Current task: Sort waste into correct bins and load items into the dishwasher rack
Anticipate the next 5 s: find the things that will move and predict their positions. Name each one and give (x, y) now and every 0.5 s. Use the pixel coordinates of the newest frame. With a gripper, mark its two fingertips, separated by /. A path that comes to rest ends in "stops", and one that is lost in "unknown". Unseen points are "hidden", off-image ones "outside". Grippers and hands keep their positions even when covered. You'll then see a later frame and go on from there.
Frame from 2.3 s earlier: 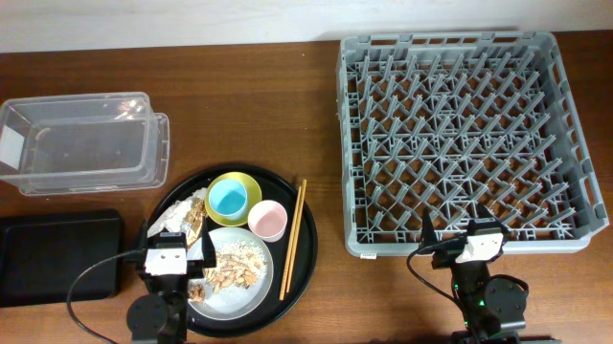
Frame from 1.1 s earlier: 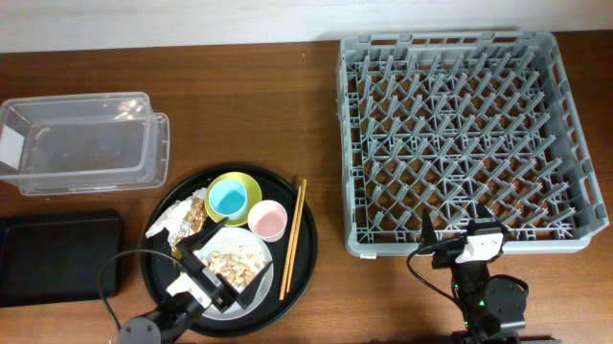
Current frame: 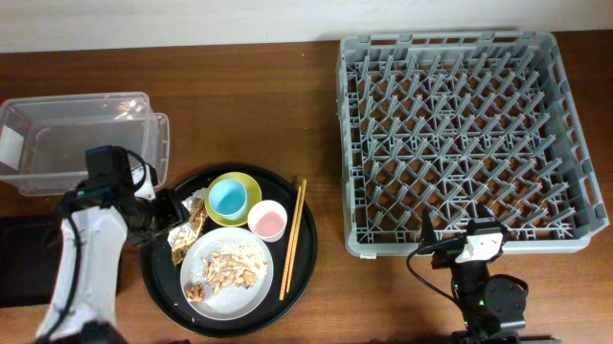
crumpled white napkin: (176, 216) (176, 215) (170, 203) (144, 178) (110, 153) (97, 152) stops
gold foil wrapper: (189, 232) (189, 232) (189, 232) (189, 232) (189, 232) (188, 233) (178, 212) (148, 155) (125, 142) (110, 134) (110, 134)
robot's left gripper: (159, 224)/(183, 211) (166, 209)/(184, 199) (169, 191)/(169, 191) (91, 110)/(91, 110) (99, 163)/(127, 144) (172, 220)/(197, 213) (183, 213)/(183, 213) (66, 100)/(69, 97) (107, 226)/(130, 177) (41, 288)/(45, 229) (41, 289)/(45, 231)
robot's right gripper: (427, 210)/(477, 205) (427, 210)/(477, 205) (427, 210)/(477, 205) (427, 210)/(477, 205) (427, 210)/(477, 205) (427, 210)/(477, 205) (427, 210)/(477, 205) (427, 210)/(477, 205) (427, 210)/(477, 205) (422, 211)/(471, 204) (398, 199)/(437, 192)

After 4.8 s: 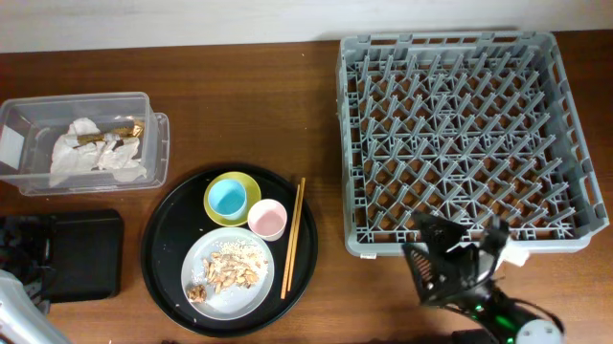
pink cup: (267, 221) (267, 221) hidden hidden (413, 84) (411, 107) (422, 128) stops
blue cup: (228, 199) (228, 199) (228, 199) hidden (228, 199) (228, 199) (228, 199) (259, 186) (416, 123) (415, 147) (415, 153)
robot's right gripper: (407, 239)/(418, 211) (251, 226)/(289, 196) (245, 238)/(257, 227) (343, 106)/(344, 106) (413, 80)/(413, 81) (450, 91)/(450, 97) (228, 199)/(245, 187) (218, 209)/(218, 208) (413, 112)/(413, 112) (430, 137)/(430, 138) (438, 143)/(438, 146)

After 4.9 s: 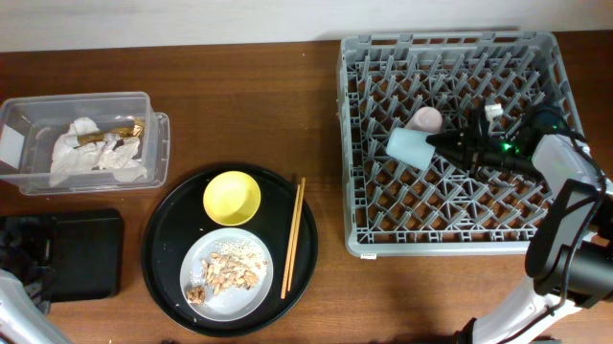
blue cup: (411, 148) (429, 173) (429, 173) (429, 173) (429, 173) (429, 173) hidden hidden (429, 173) stops
wooden chopstick: (296, 236) (296, 236) (296, 236) (290, 235) (280, 237) (276, 237) (314, 182) hidden hidden (373, 142) (373, 142)
wooden chopstick: (291, 243) (291, 243) (291, 243) (285, 244) (276, 244) (272, 244) (275, 244) (276, 245) (276, 245) (276, 245) (311, 192)
robot's right gripper: (428, 141)/(428, 141) (405, 140)/(432, 145) (290, 224)/(303, 222) (287, 218)/(292, 217) (270, 225)/(278, 224) (272, 225)/(280, 224) (286, 224)/(286, 223) (401, 94)/(401, 94) (344, 149)/(358, 150) (270, 224)/(281, 223) (286, 219)/(287, 219)

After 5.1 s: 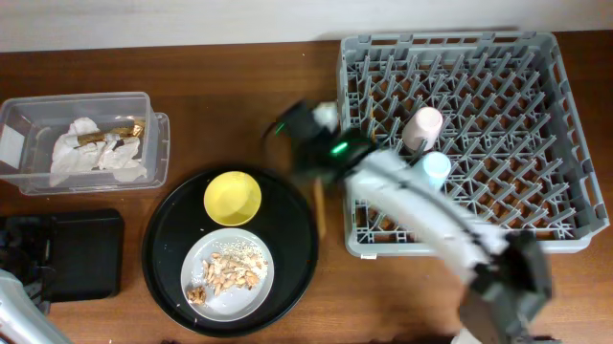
yellow bowl: (233, 199) (235, 198) (237, 197) (239, 197) (407, 45) (410, 70) (424, 86) stops
wooden chopstick: (318, 182) (337, 170) (356, 159) (375, 147) stops
robot's left gripper: (42, 290)/(45, 231) (42, 290)/(45, 231) (42, 290)/(45, 231) (42, 290)/(45, 231) (42, 290)/(45, 231) (42, 290)/(45, 231) (42, 290)/(45, 231) (42, 290)/(45, 231) (42, 290)/(45, 231) (41, 289)/(44, 231) (212, 245)/(258, 226)
robot's right gripper: (314, 160)/(314, 160) (381, 125)/(397, 126) (200, 216)/(226, 196) (216, 213)/(216, 213) (405, 30)/(405, 30) (428, 49)/(429, 55) (403, 60)/(403, 60) (479, 79)/(481, 80) (567, 114)/outside stops

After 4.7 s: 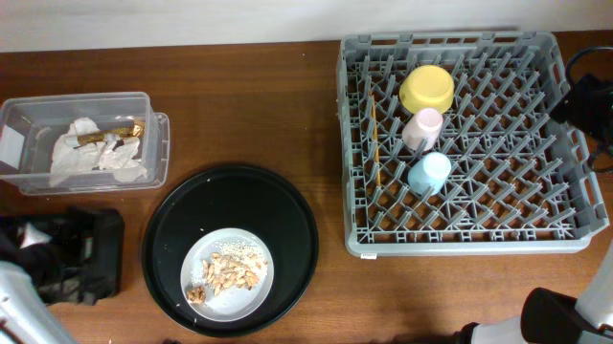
white plate: (227, 273) (227, 273) (227, 273) (227, 273) (227, 273) (222, 271) (209, 257) (163, 226) (98, 211) (62, 218) (41, 219)
rice and food scraps: (228, 270) (228, 270) (228, 270) (228, 270) (228, 270) (225, 269) (213, 257) (163, 232) (94, 229) (72, 250) (73, 263)
robot's left gripper: (105, 274)/(111, 218) (233, 255)/(287, 248) (252, 254)/(296, 248) (263, 254)/(287, 250) (267, 253)/(276, 252) (269, 255)/(269, 255) (260, 242)/(260, 242) (214, 197)/(214, 197) (112, 172)/(112, 172) (35, 181)/(35, 181) (11, 186)/(11, 186)

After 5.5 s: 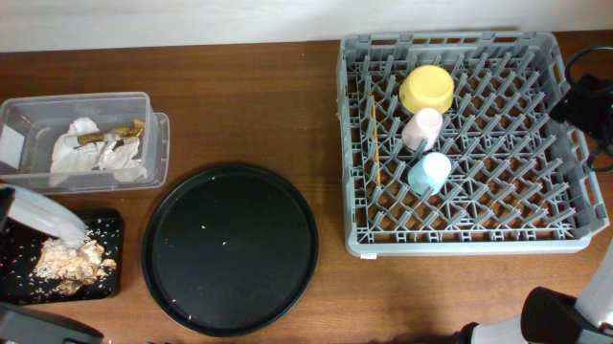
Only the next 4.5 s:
white plate: (44, 214) (111, 209) (208, 226) (229, 233) (238, 236) (238, 236) (237, 236) (268, 199) (319, 138) (371, 77)
robot's left gripper: (7, 190)/(7, 190) (88, 179)/(88, 179) (238, 198)/(238, 198) (241, 216)/(279, 211) (90, 251)/(138, 210) (97, 250)/(144, 209) stops
robot's right gripper: (565, 114)/outside (565, 114)/outside (565, 114)/outside (565, 114)/outside (564, 104)/outside (300, 183)/(338, 175) (267, 237)/(293, 232) (287, 226)/(287, 226) (458, 114)/(458, 114) (413, 89)/(413, 89)

